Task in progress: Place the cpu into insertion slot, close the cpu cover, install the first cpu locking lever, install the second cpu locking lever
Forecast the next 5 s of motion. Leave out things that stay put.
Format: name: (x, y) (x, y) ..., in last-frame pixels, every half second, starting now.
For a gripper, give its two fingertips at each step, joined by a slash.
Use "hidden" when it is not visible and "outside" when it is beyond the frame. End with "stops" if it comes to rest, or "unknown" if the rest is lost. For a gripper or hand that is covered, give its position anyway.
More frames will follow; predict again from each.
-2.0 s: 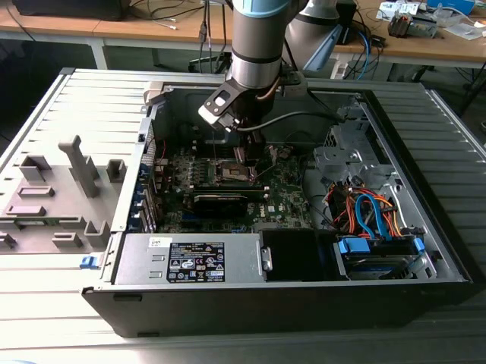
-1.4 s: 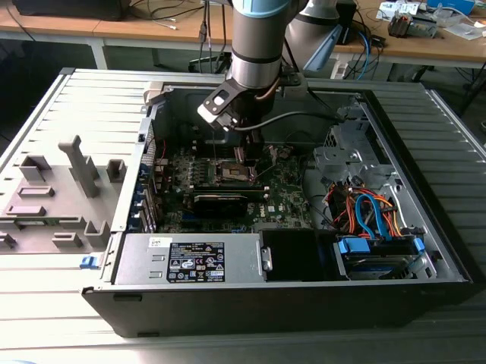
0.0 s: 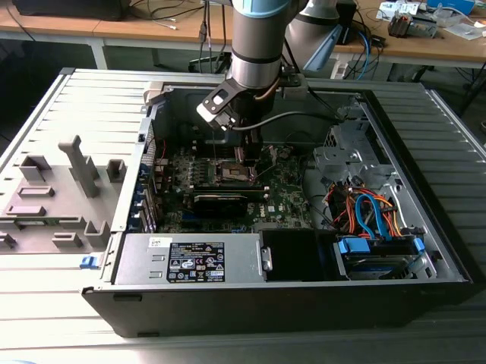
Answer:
square silver CPU: (247, 159) (247, 159) (247, 159) (247, 159) (246, 159) (246, 160) (244, 161) (242, 163) (240, 165) (238, 166) (237, 168)
gripper: (248, 165)/(246, 150) (248, 165)/(246, 150) (248, 165)/(246, 150) (248, 166)/(246, 150) (248, 166)/(246, 150) (248, 166)/(246, 150) (245, 167)/(244, 151) (243, 169)/(242, 153) (241, 171)/(240, 155) (239, 173)/(238, 157) (237, 174)/(236, 158)

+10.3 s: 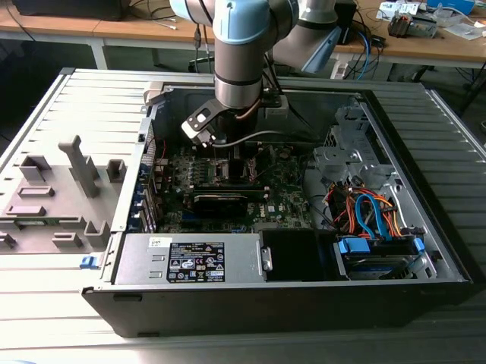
gripper: (235, 181)/(234, 164) (235, 179)/(234, 161) (235, 178)/(234, 162) (234, 174)/(234, 168) (235, 173)/(235, 172) (235, 172)/(235, 172) (235, 169)/(235, 169) (235, 171)/(235, 171) (235, 174)/(235, 174) stops

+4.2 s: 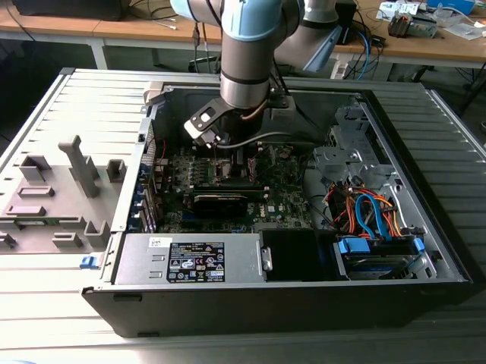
gripper: (235, 175)/(235, 175) (236, 177)/(236, 177) (236, 178)/(236, 177) (236, 181)/(236, 174) (236, 181)/(236, 174) (236, 179)/(236, 172) (237, 178)/(235, 171) (237, 179)/(235, 170) (237, 177)/(235, 167) (237, 178)/(235, 165) (237, 179)/(235, 163)

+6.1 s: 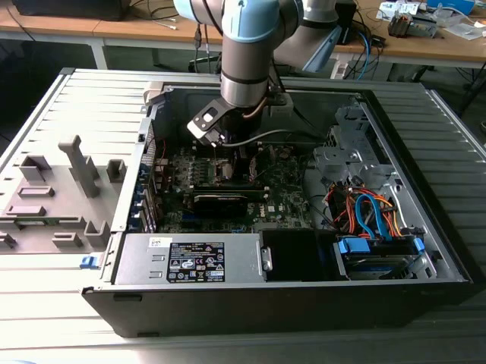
gripper: (237, 180)/(234, 164) (237, 180)/(234, 164) (237, 180)/(234, 164) (237, 178)/(234, 162) (237, 174)/(235, 158) (237, 171)/(236, 163) (238, 169)/(238, 169) (237, 170)/(237, 170) (237, 171)/(237, 171) (237, 172)/(237, 171) (238, 165)/(238, 165)

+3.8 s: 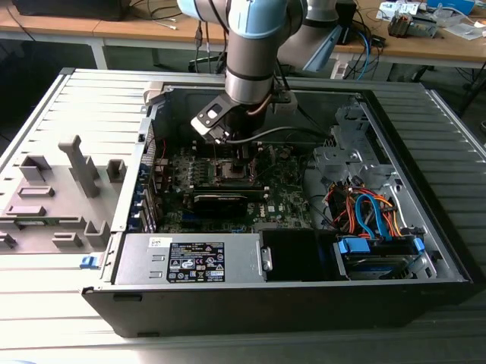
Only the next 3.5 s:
gripper: (237, 171)/(237, 171) (237, 172)/(237, 172) (237, 169)/(237, 169) (238, 161)/(238, 161) (238, 157)/(238, 157) (239, 155)/(239, 154) (239, 150)/(239, 150) (239, 146)/(239, 146)

